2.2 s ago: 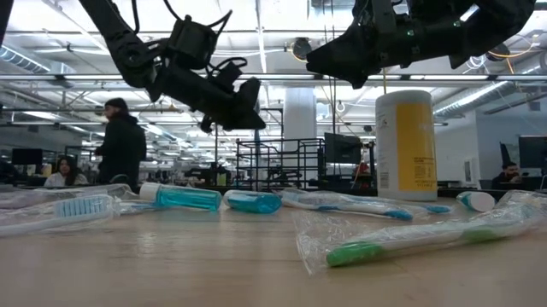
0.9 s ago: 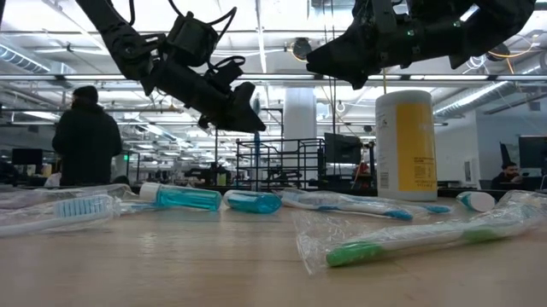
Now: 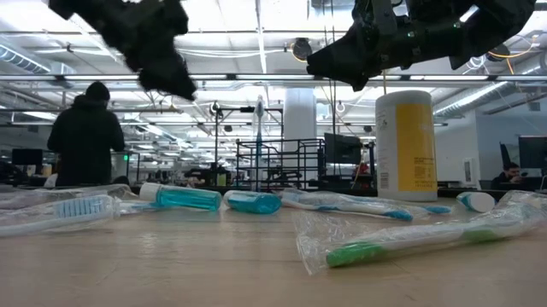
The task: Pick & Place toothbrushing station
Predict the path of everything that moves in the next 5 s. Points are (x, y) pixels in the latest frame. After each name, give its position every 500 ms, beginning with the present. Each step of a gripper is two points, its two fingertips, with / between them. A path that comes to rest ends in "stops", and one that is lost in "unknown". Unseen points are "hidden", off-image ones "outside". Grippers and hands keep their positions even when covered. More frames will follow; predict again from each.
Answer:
wrapped grey and white toothbrush: (53, 196) (53, 196) (53, 196) (53, 196) (52, 196) (51, 197) (68, 153) (144, 93) (231, 49) (245, 70) (247, 103)
robot's left gripper: (193, 101)/(194, 91) (62, 150)/(66, 147) (19, 183)/(34, 185) outside/(17, 191) outside/(8, 208) (18, 209)/(21, 209) (108, 149)/(109, 149) (179, 80)/(179, 80) (260, 26)/(260, 26) (249, 37)/(249, 37) (255, 78)/(256, 78)
robot's right gripper: (307, 60)/(307, 69) (307, 62)/(307, 70) (306, 55)/(306, 64) (305, 54)/(306, 63) (305, 54)/(306, 64) (305, 52)/(306, 62) (309, 43)/(306, 53) (320, 19)/(310, 35) (317, 24)/(308, 40) stops

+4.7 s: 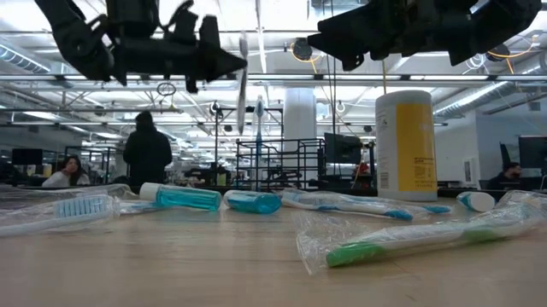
wrapped grey and white toothbrush: (243, 84) (250, 116) (250, 129) (249, 139) (253, 142) stops
robot's left gripper: (248, 64)/(248, 64) (257, 87)/(257, 87) (257, 106)/(258, 105) (252, 117)/(256, 115) (246, 91)/(257, 87) (231, 63)/(237, 58) (204, 102)/(210, 97) (200, 117)/(202, 109) (174, 155)/(164, 153) (162, 161)/(151, 156) (165, 167)/(154, 163)
robot's right gripper: (316, 24)/(307, 38) (316, 22)/(307, 36) (316, 23)/(307, 37) (316, 24)/(307, 38) (316, 27)/(308, 41) (314, 22)/(307, 39) (295, 19)/(294, 39) (231, 76)/(239, 92) (215, 101)/(225, 114) (216, 103)/(225, 115) (216, 105)/(226, 117)

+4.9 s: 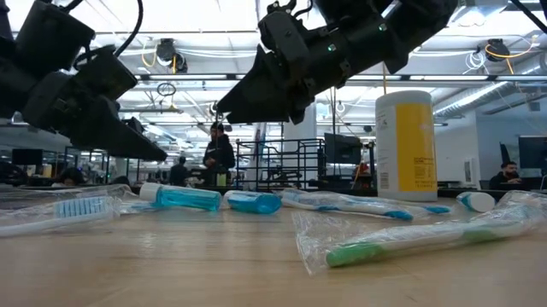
small blue mouthwash bottle: (180, 197) (183, 197) (186, 198) (192, 169) (197, 140) (204, 153) (246, 95) (267, 49) (268, 80) (280, 100) (283, 117)
robot's left gripper: (166, 158)/(154, 153) (164, 191)/(153, 189) (165, 197)/(157, 197) (166, 190)/(158, 189) (176, 147)/(168, 143) (181, 155)/(173, 151) (227, 86)/(222, 87) (252, 47)/(247, 50) (255, 71)/(251, 75) (279, 96)/(270, 100) (270, 107)/(260, 110)
robot's right gripper: (217, 105)/(226, 117) (217, 105)/(226, 117) (217, 107)/(227, 118) (217, 107)/(227, 118) (218, 108)/(227, 118) (226, 99)/(232, 105) (328, 80)/(327, 91) (366, 80)/(362, 96) (355, 64)/(351, 81) (353, 57)/(349, 76) (357, 61)/(352, 79)

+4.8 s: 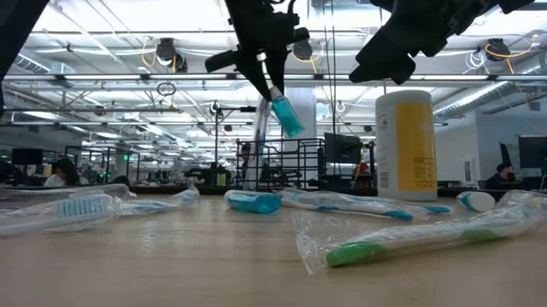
wrapped grey and white toothbrush: (257, 142) (252, 142) (246, 142) stops
small blue mouthwash bottle: (286, 112) (279, 125) (272, 138) (276, 155) (275, 159) (285, 155) (284, 158) (284, 164) (285, 169) (292, 169) (295, 169)
robot's left gripper: (279, 97)/(270, 101) (266, 110)/(257, 113) (269, 123)/(259, 125) (272, 144)/(262, 146) (275, 143)/(263, 144) (293, 135)/(281, 136) (287, 140)/(275, 141) (288, 154)/(276, 154) (288, 153)/(276, 153) (300, 150)/(288, 152) (300, 149)/(287, 151)

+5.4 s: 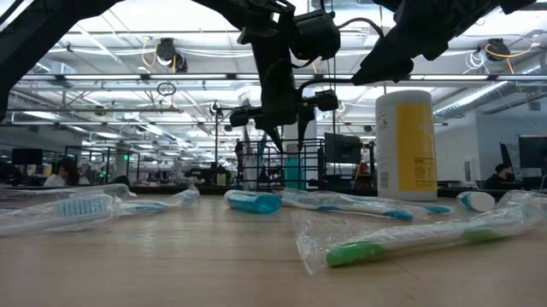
robot's left gripper: (301, 148)/(283, 151) (297, 145)/(279, 147) (295, 145)/(278, 147) (303, 142)/(285, 144) (300, 137)/(283, 140) (299, 124)/(282, 128) (287, 49)/(275, 59) (191, 2)/outside (144, 14)/(144, 7) (164, 74)/(164, 72) (163, 100)/(164, 99)
robot's right gripper: (359, 66)/(352, 80) (359, 66)/(352, 80) (359, 66)/(352, 80) (359, 65)/(352, 80) (359, 65)/(352, 80) (358, 64)/(351, 79) (359, 66)/(352, 80) (349, 58)/(344, 74) (349, 72)/(348, 90) (373, 39)/(370, 72) (335, 134)/(340, 140)

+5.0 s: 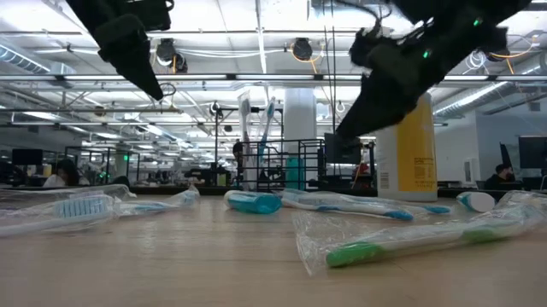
wrapped blue and white toothbrush: (379, 203) (379, 203) (379, 203) (353, 132) (327, 62) (305, 58) (301, 79) (302, 95) (304, 115) (307, 137) (316, 156)
robot's left gripper: (163, 100)/(164, 99) (165, 99)/(165, 98) (165, 99)/(165, 98) (165, 99)/(165, 98) (170, 95)/(170, 95) (174, 93)/(173, 92) stops
robot's right gripper: (335, 134)/(340, 140) (318, 191)/(327, 196) (319, 198)/(325, 201) (320, 188)/(321, 189) (299, 35)/(300, 36) (293, 26)/(293, 26) (287, 71)/(287, 71) (293, 76)/(293, 76) (293, 78)/(293, 78) (287, 82)/(291, 83) (285, 81)/(293, 84)

